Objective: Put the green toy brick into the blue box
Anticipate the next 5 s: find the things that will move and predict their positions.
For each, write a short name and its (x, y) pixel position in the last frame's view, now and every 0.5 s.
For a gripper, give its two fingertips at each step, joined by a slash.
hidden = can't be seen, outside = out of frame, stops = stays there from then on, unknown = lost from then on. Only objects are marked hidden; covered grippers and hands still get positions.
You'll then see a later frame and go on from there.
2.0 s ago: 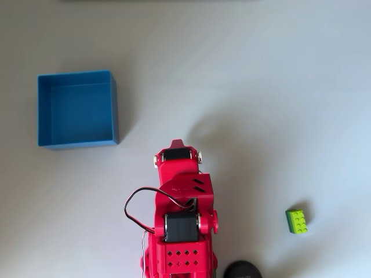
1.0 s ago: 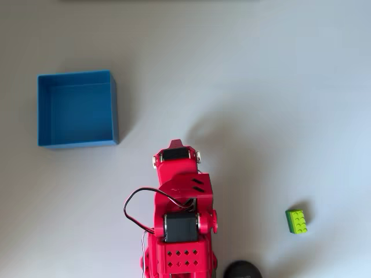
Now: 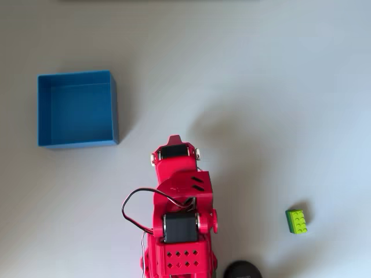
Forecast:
green toy brick: (296, 221) (296, 221) (296, 221) (296, 221) (296, 221) hidden hidden hidden (296, 221) (288, 223) hidden
red robot gripper: (174, 136)/(175, 143) (176, 131)/(177, 140) (203, 119)/(202, 129) (238, 125)/(234, 133) (274, 156)/(265, 164) (299, 185)/(281, 196) (307, 201)/(280, 215) (307, 209)/(278, 223) (306, 218)/(278, 228) (296, 220)/(278, 227) (298, 205)/(283, 213)

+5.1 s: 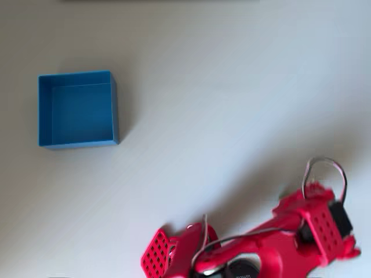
red robot gripper: (299, 202)/(284, 209) (219, 161)/(213, 171) (139, 121)/(142, 133) (74, 92)/(83, 105) (66, 107)/(75, 119) (54, 89)/(75, 118) (99, 84)/(109, 104) (152, 86)/(155, 100) (168, 102)/(169, 112) (173, 130)/(174, 138) (176, 130)/(176, 138)

